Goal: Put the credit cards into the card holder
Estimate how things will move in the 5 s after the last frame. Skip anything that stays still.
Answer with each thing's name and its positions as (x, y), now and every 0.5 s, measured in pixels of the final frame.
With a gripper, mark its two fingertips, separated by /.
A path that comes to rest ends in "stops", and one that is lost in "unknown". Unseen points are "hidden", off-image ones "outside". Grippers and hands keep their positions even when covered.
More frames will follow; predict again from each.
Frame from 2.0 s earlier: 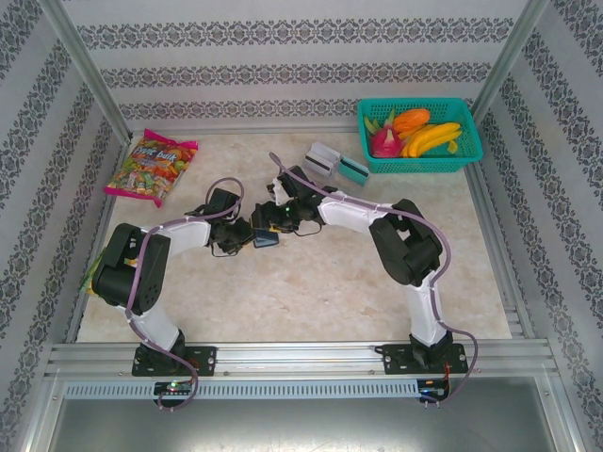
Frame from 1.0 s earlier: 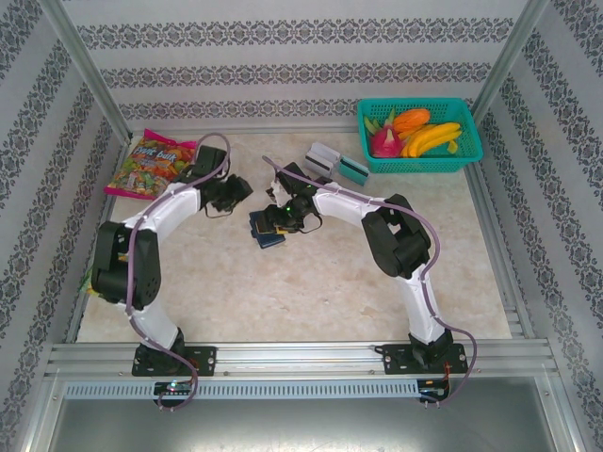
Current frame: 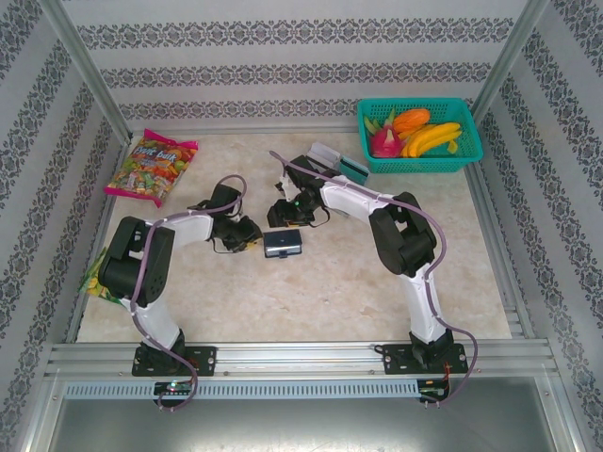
dark blue card holder wallet: (283, 243) (294, 248) (294, 247) (291, 249) (288, 249) (286, 249) (286, 248) (286, 248) (287, 247) (290, 243) (289, 240)
robot's left gripper: (256, 243)/(261, 239) (264, 263)/(270, 260) (259, 228)/(265, 225) (273, 239)/(279, 237) (279, 239)/(285, 236) (280, 240)/(286, 237) (282, 237)/(288, 235) (283, 237)/(288, 234) (283, 237)/(287, 235) stops
robot's right gripper: (273, 226)/(286, 225) (294, 213)/(308, 212) (308, 258)/(318, 253) (297, 256)/(307, 249) (298, 254)/(303, 251) (298, 253)/(298, 253) (291, 257)/(291, 257) (289, 260)/(289, 260) (293, 255)/(293, 255) (297, 245)/(297, 245) (295, 240)/(295, 240)

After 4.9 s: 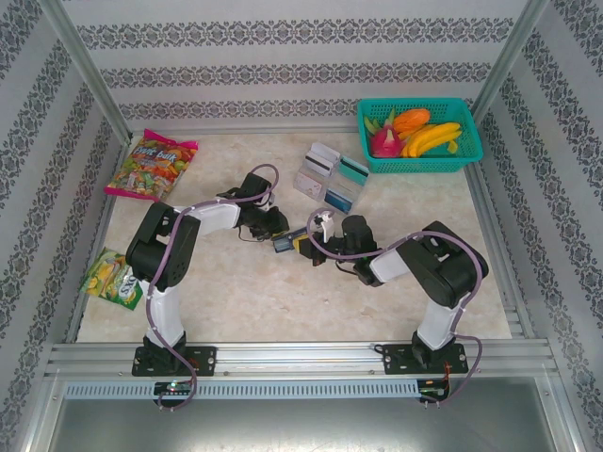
robot's left gripper: (282, 233)/(286, 230) (279, 234)/(284, 231) (274, 233)/(280, 231) (273, 225)/(279, 222) (275, 238)/(281, 236) (276, 240)/(282, 237) (277, 241)/(283, 238) (275, 244)/(282, 241) (273, 243)/(279, 240) (273, 242)/(279, 239) (280, 243)/(286, 240)
robot's right gripper: (295, 242)/(295, 242) (296, 238)/(296, 238) (295, 238)/(295, 238) (297, 243)/(297, 243) (295, 241)/(295, 241) (295, 241)/(295, 241) (293, 239)/(293, 239) (292, 237)/(292, 237) (297, 243)/(297, 243) (300, 252)/(300, 252) (302, 250)/(307, 250)

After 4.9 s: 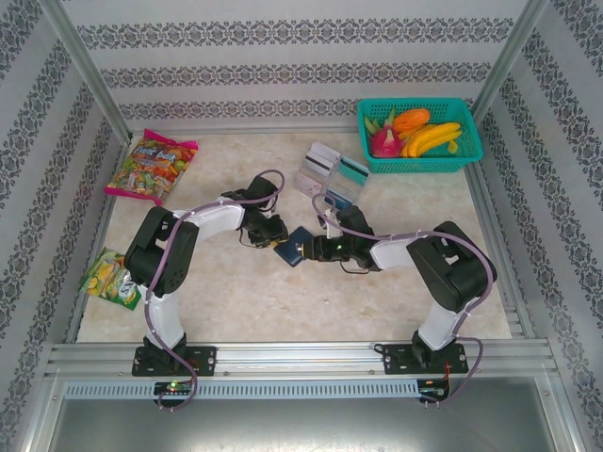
robot's left gripper: (279, 243)/(285, 241) (281, 243)/(287, 241) (283, 243)/(290, 243) (286, 245)/(293, 245) (287, 254)/(293, 255) (287, 254)/(293, 254) (287, 254)/(293, 254) (285, 253)/(291, 252) stops
robot's right gripper: (301, 251)/(306, 251) (308, 241)/(314, 242) (317, 253)/(323, 254) (318, 255)/(325, 256) (313, 254)/(319, 256) (302, 247)/(306, 248) (299, 245)/(303, 246) (296, 242)/(299, 243) stops

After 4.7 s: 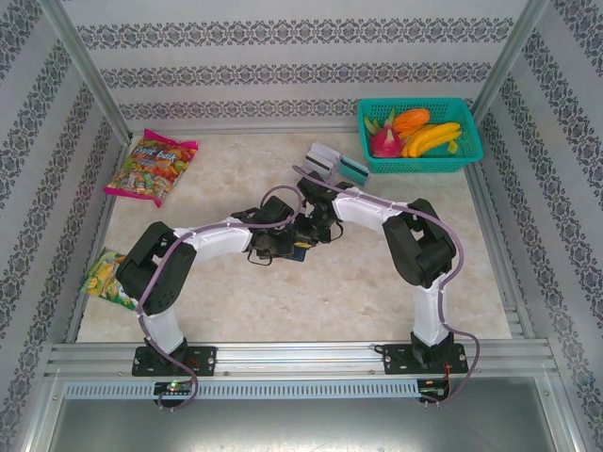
dark blue card holder wallet: (295, 243) (289, 242) (282, 241) (277, 240) (280, 240) (281, 240) (286, 239) (288, 239) stops
robot's left gripper: (285, 253)/(289, 253) (275, 253)/(279, 252) (264, 234)/(268, 233) (259, 232)/(263, 230) (263, 238)/(267, 237) (264, 236)/(268, 235) (272, 242)/(276, 241) stops
robot's right gripper: (297, 245)/(298, 246) (288, 246)/(290, 247) (281, 243)/(282, 243) (282, 244)/(283, 244) (279, 238)/(283, 239) (278, 224)/(282, 224) (290, 234)/(297, 235) (287, 235)/(293, 236) (286, 234)/(292, 234) (306, 227)/(313, 229) (301, 233)/(307, 235)

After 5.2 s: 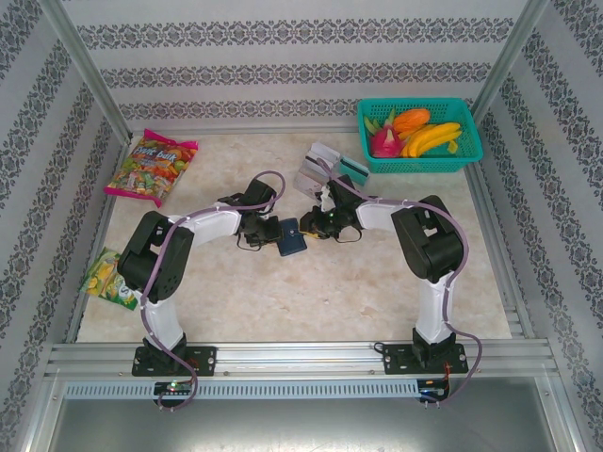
robot's left gripper: (275, 240)/(279, 239) (275, 240)/(279, 239) (275, 239)/(280, 238) (277, 239)/(281, 238) (277, 238)/(281, 237) (278, 237)/(282, 237) (278, 237)/(282, 236) (278, 237)/(282, 236) (278, 236)/(282, 236) (283, 227)/(287, 226) (293, 231)/(294, 230)

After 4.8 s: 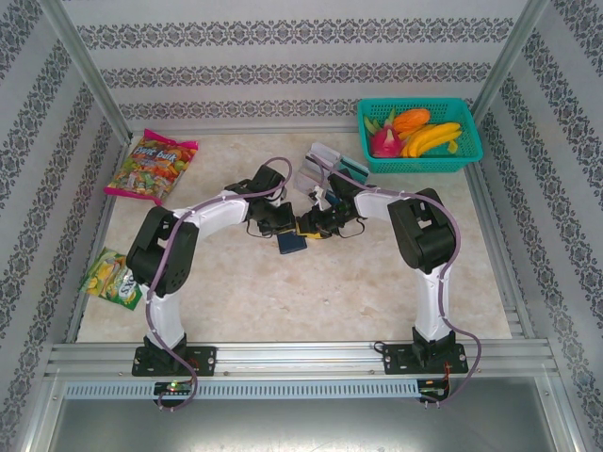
dark blue card holder wallet: (291, 234) (291, 235) (291, 236) (291, 236) (290, 237) (288, 238) (286, 239) (284, 240) stops
robot's left gripper: (292, 229)/(294, 228) (293, 231)/(294, 230) (292, 234)/(292, 234) (292, 234)/(292, 234) (291, 234)/(292, 234) (288, 235)/(289, 235) (284, 237)/(285, 236) (277, 236)/(277, 236) stops
robot's right gripper: (298, 234)/(304, 236) (298, 234)/(304, 236) (300, 231)/(309, 235) (298, 225)/(303, 227) (294, 227)/(298, 229) (293, 234)/(296, 235) (290, 236)/(294, 237) (290, 238)/(293, 238) (292, 241)/(295, 240) (289, 245)/(293, 244) (288, 243)/(292, 243)

